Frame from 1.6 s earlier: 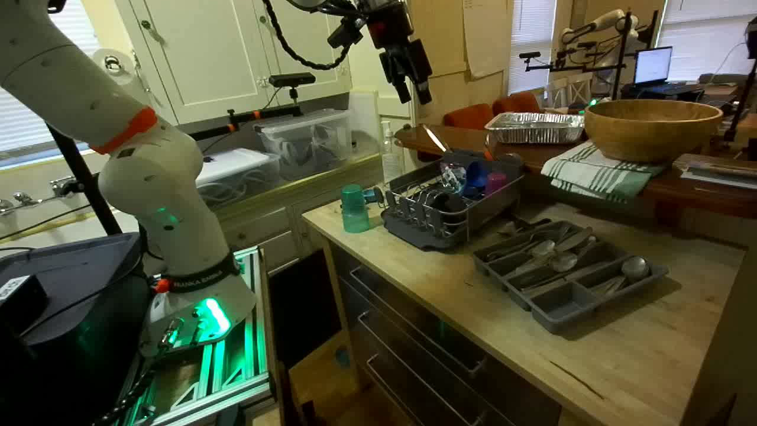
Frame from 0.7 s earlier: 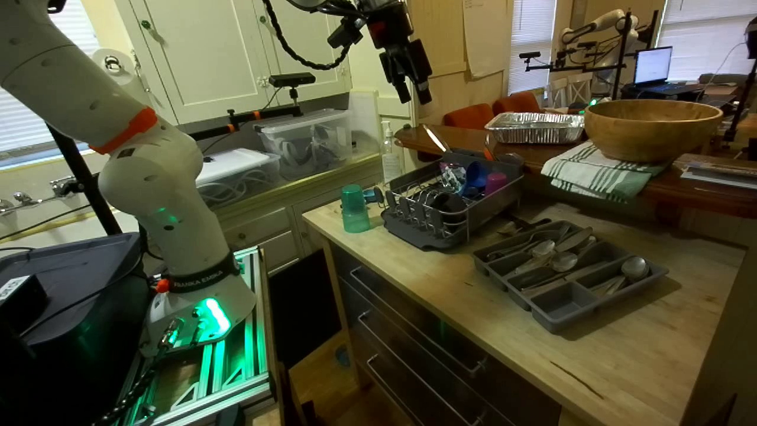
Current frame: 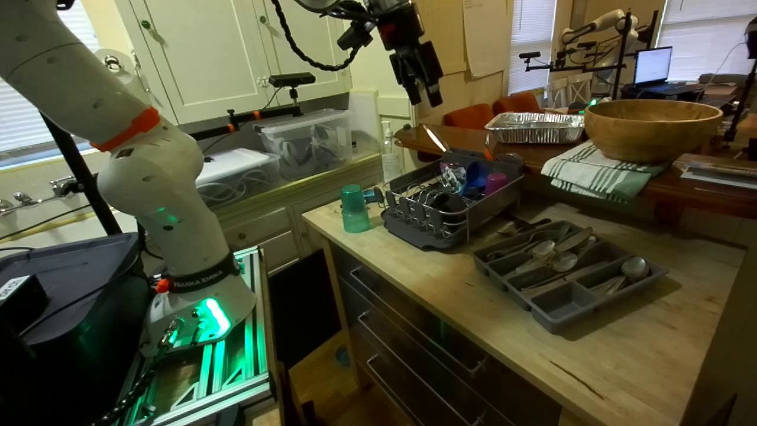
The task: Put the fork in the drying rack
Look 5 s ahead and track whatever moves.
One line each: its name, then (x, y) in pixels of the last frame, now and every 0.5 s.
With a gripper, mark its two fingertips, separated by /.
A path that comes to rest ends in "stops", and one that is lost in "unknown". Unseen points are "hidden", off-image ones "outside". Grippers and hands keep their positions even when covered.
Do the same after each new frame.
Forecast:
gripper: (438, 106)/(418, 105) (487, 129)/(464, 126) (518, 173)/(493, 165) (518, 164)/(493, 157) (519, 164)/(494, 158) (537, 195)/(510, 186) (550, 237)/(523, 224) (555, 238)/(528, 224) (556, 254)/(530, 240) (563, 266)/(540, 253) (572, 263)/(546, 248)

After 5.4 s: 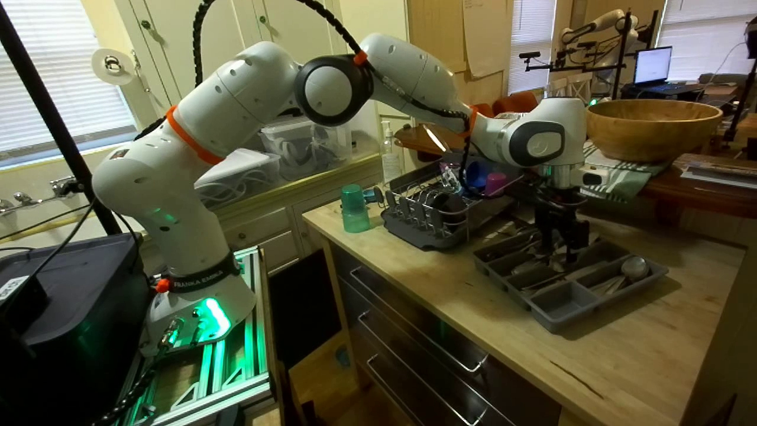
metal fork: (529, 264) (529, 264) (528, 264) (524, 262) (533, 251) (557, 235) (562, 219) (558, 186) (534, 151) (509, 142) (507, 145)
gripper: (572, 262)/(548, 250) (567, 260)/(549, 251) (549, 266)/(536, 258) (546, 263)/(542, 261) (557, 248)/(554, 246) (568, 223)/(565, 221) (571, 206)/(568, 205) (564, 173)/(560, 172) (538, 131)/(534, 131) (510, 125)/(506, 125) (506, 135)/(502, 135)

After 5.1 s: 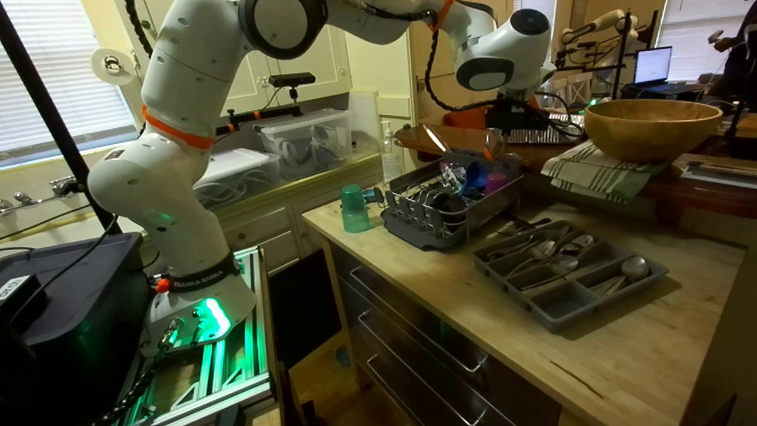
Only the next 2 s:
metal fork: (506, 146) (508, 145) (507, 154) (512, 167) (512, 173)
gripper: (507, 135)/(503, 135) (512, 133)/(508, 133) (510, 144)/(507, 144) (514, 159)/(511, 159) (538, 161)/(516, 161)

